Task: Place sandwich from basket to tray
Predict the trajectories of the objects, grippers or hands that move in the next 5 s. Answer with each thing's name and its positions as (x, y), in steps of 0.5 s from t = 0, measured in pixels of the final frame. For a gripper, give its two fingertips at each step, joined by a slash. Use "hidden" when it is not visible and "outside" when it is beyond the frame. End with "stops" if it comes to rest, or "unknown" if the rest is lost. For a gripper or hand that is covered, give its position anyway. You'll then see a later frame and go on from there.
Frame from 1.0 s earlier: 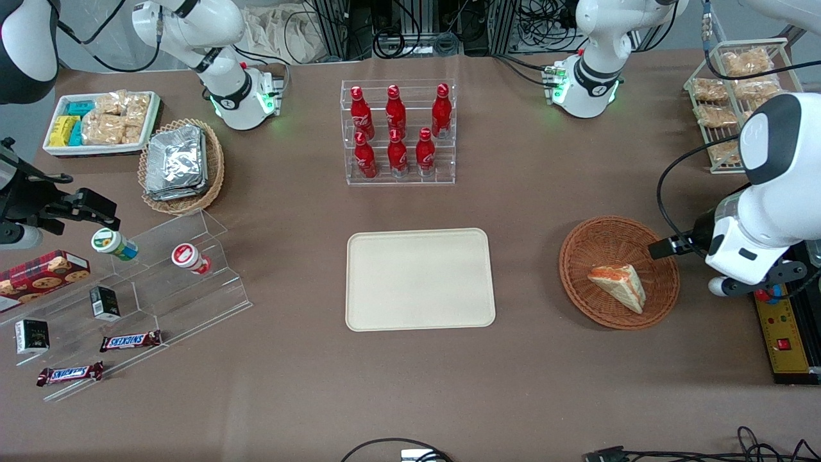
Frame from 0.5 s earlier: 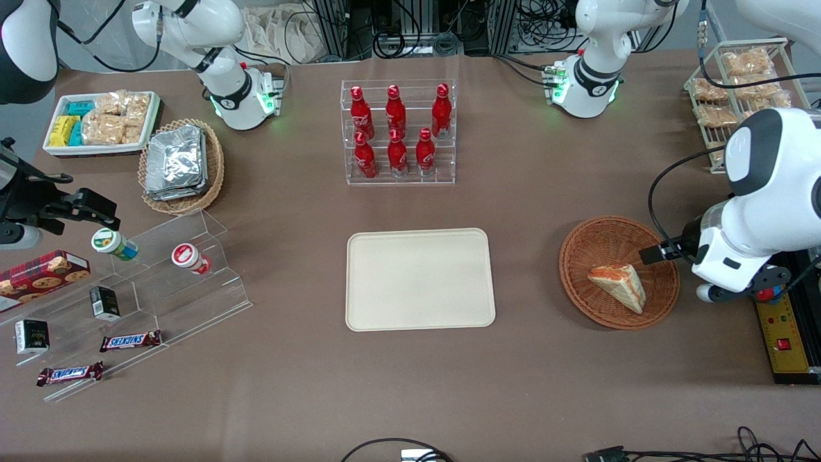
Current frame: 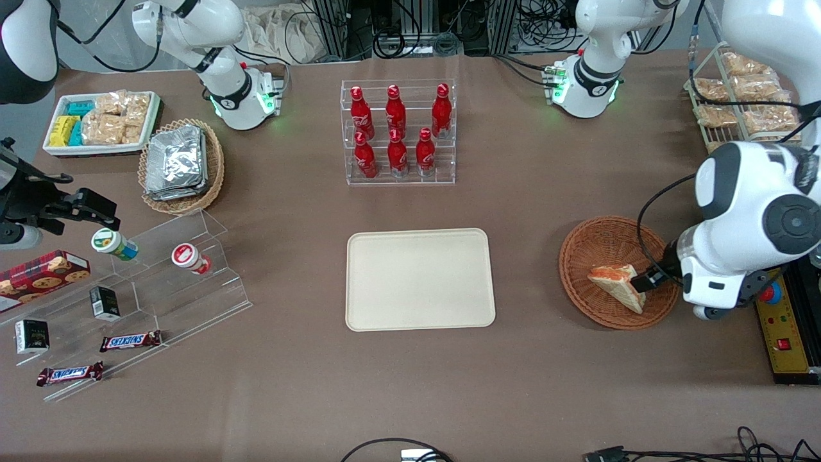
triangular sandwich: (618, 285) (618, 285) (618, 285) (621, 286) (628, 287) (591, 280) (520, 276) hidden hidden (475, 281) (475, 281)
gripper: (636, 282)/(669, 258) (620, 297)/(645, 270) (614, 296)/(636, 269) (616, 294)/(629, 278) (630, 288)/(636, 280) (595, 276)/(602, 272) (504, 268)/(511, 267) (473, 272)/(480, 272) (458, 276)/(491, 276) (502, 265)/(541, 258) (584, 231)/(627, 221)

